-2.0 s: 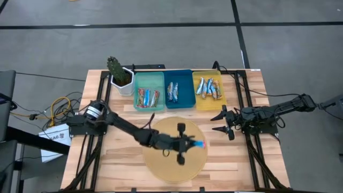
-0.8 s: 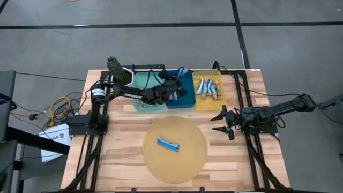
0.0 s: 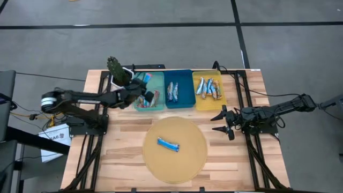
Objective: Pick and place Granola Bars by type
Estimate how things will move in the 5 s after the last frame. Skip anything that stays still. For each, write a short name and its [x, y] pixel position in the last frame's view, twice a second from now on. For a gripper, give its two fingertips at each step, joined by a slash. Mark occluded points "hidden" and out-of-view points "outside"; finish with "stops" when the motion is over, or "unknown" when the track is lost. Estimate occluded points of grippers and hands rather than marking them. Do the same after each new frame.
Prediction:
blue and pink granola bar: [147, 79] [141, 80] [146, 89] [151, 93] stops
robot's left gripper: [147, 82]/[148, 82] [141, 84]/[143, 84] [146, 92]/[147, 93] [146, 93]/[149, 94] [147, 92]/[151, 94] [158, 95]/[161, 99] [165, 109]/[166, 114] [164, 127]/[161, 132] [163, 130]/[161, 135] [166, 140]/[163, 145] [168, 138]/[166, 145]

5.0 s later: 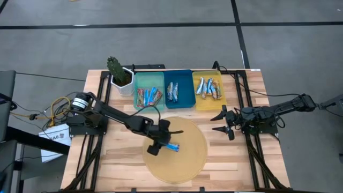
blue granola bar: [168, 144] [168, 144] [169, 144] [173, 146] [186, 144] [196, 140] [193, 104] [181, 78] [176, 81] [174, 86] [181, 92]
robot's left gripper: [168, 138]/[166, 145] [167, 140]/[163, 148] [166, 141]/[164, 146] [167, 144]/[166, 146] [186, 145]/[185, 148] [194, 141]/[194, 143] [193, 107]/[194, 110] [181, 83]/[182, 84] [174, 86]/[176, 87] [173, 90]/[174, 91] [173, 91]/[176, 93]

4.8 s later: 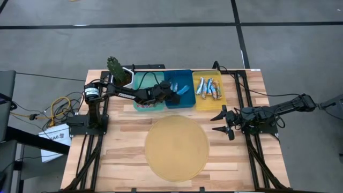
robot's left gripper: [173, 92]/[176, 93] [179, 91]/[182, 94] [192, 118]/[191, 123] [182, 128]/[180, 133] [155, 126]/[154, 131] [144, 124]/[144, 129] [143, 122]/[142, 127] [138, 119]/[138, 124] [138, 122]/[137, 127] [136, 118]/[134, 124] [135, 118]/[134, 124]

